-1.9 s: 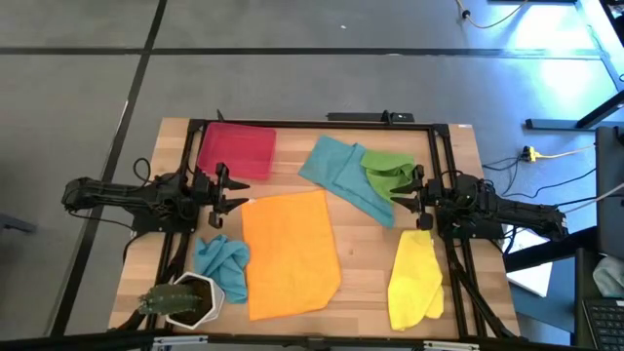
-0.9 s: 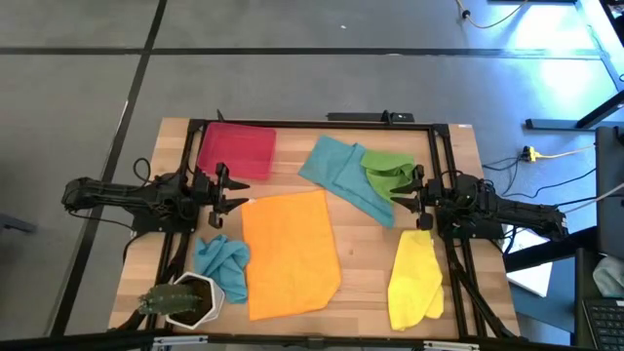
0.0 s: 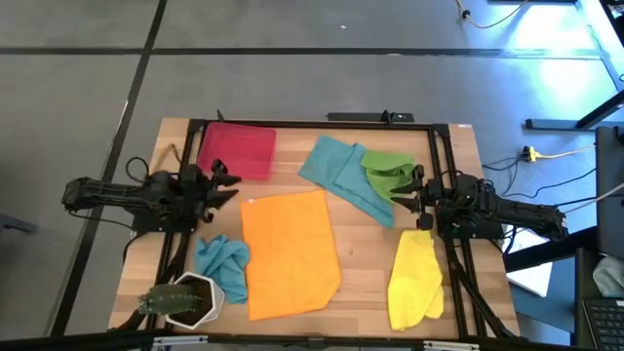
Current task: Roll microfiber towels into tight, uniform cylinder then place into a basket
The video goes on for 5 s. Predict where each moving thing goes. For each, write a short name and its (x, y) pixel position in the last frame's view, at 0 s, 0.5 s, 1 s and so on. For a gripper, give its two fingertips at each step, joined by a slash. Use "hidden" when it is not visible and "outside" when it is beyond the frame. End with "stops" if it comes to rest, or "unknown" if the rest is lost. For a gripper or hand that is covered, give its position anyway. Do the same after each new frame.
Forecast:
orange microfiber towel: (290, 254) (290, 254) (290, 254) (290, 254) (290, 254) (290, 254) (290, 254) (290, 254) (290, 250) (293, 241) (297, 237)
robot's left gripper: (240, 178)/(237, 188) (266, 197)/(263, 208) (283, 240)/(277, 251) (269, 277)/(262, 287) (257, 286)/(251, 296) (265, 280)/(259, 291) (265, 290)/(258, 300) (263, 290)/(257, 298) (266, 284)/(266, 284) (279, 260)/(279, 260) (283, 261)/(283, 261)
robot's right gripper: (391, 198)/(390, 192) (391, 198)/(390, 192) (391, 198)/(390, 192) (391, 198)/(390, 192) (391, 198)/(390, 192) (391, 198)/(390, 192) (391, 198)/(390, 192) (391, 198)/(390, 192) (391, 198)/(390, 192) (397, 214)/(393, 211) (410, 207)/(406, 201)

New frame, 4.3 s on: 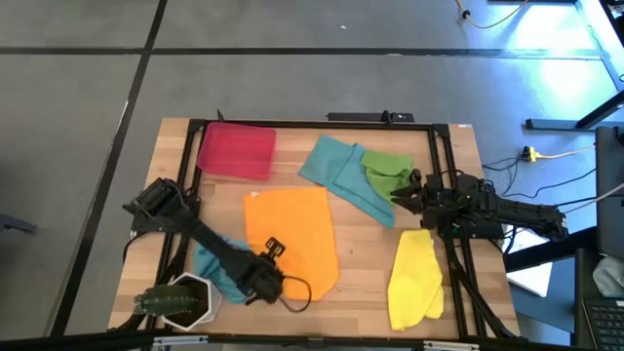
orange microfiber towel: (292, 243) (296, 239) (300, 235) (306, 231) (315, 225) (320, 221) (324, 221) (327, 224) stops
robot's left gripper: (271, 263)/(271, 263) (283, 262)/(283, 262) (286, 252)/(286, 252) (301, 249)/(301, 249) (309, 237)/(309, 237) (311, 227)/(311, 227) (326, 231)/(326, 231) (339, 237)/(339, 237) (338, 248)/(338, 248) stops
robot's right gripper: (392, 201)/(390, 195) (404, 209)/(400, 205) (410, 208)/(407, 200) (397, 201)/(396, 194) (382, 208)/(381, 202) (380, 208)/(379, 202) (383, 218)/(380, 211) (389, 231)/(385, 224) (378, 233)/(375, 226) (360, 239)/(358, 232) (350, 235)/(349, 229)

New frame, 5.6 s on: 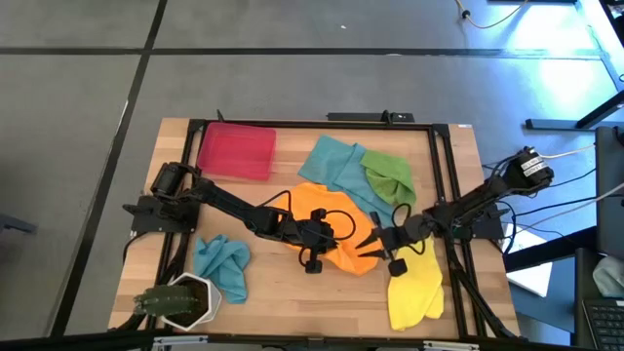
orange microfiber towel: (330, 226) (327, 222) (323, 217) (317, 213) (315, 212) (315, 212) (315, 212) (314, 212) (311, 212) (314, 239) (320, 245)
robot's left gripper: (338, 246)/(338, 246) (333, 228)/(333, 228) (316, 210)/(316, 210) (307, 202)/(307, 202) (307, 201)/(307, 201) (307, 201)/(307, 201) (307, 201)/(307, 201) (308, 204)/(308, 204) (307, 213)/(307, 213) (297, 264)/(297, 264) (290, 271)/(290, 271)
robot's right gripper: (358, 257)/(356, 250) (358, 254)/(356, 247) (352, 249)/(351, 242) (358, 244)/(358, 237) (350, 242)/(348, 236) (344, 241)/(342, 235) (342, 240)/(341, 234) (341, 236)/(341, 235) (354, 221)/(354, 220) (363, 255)/(363, 255) (364, 255)/(364, 255)

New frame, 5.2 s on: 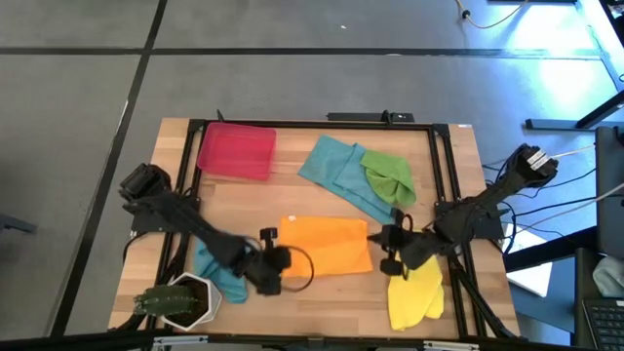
robot's left gripper: (289, 259)/(289, 259) (293, 251)/(293, 251) (297, 246)/(297, 251) (296, 232)/(297, 239) (309, 252)/(309, 259) (311, 262)/(311, 269) (312, 233)/(314, 239) (288, 203)/(290, 209) (316, 239)/(318, 246) (315, 256)/(315, 263) (306, 225)/(308, 230)
robot's right gripper: (368, 238)/(368, 238) (367, 234)/(367, 234) (364, 234)/(365, 230) (370, 226)/(371, 220) (361, 248)/(362, 241) (352, 268)/(351, 261) stops

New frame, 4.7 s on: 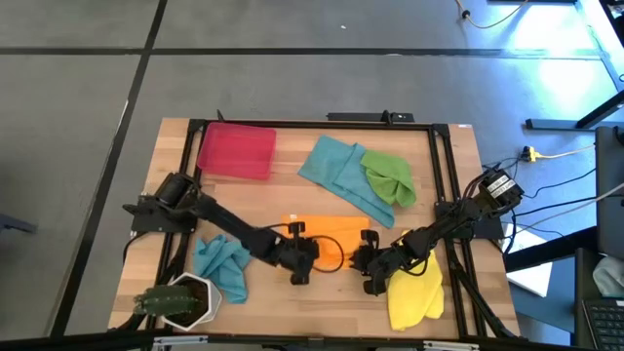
robot's left gripper: (314, 248)/(314, 254) (302, 215)/(304, 220) (296, 200)/(298, 205) (315, 239)/(316, 245) (309, 259)/(310, 265) (309, 261)/(309, 267) (307, 266)/(308, 272) (307, 265)/(307, 272) (306, 267)/(306, 273) (297, 280)/(297, 287) (280, 266)/(281, 270)
robot's right gripper: (352, 268)/(351, 262) (351, 268)/(351, 262) (352, 270)/(351, 263) (352, 270)/(351, 263) (350, 274)/(349, 268) (344, 261)/(344, 254) (353, 232)/(354, 226) (369, 222)/(371, 217) (365, 233)/(367, 227) (351, 239)/(351, 237) (359, 228)/(359, 227)

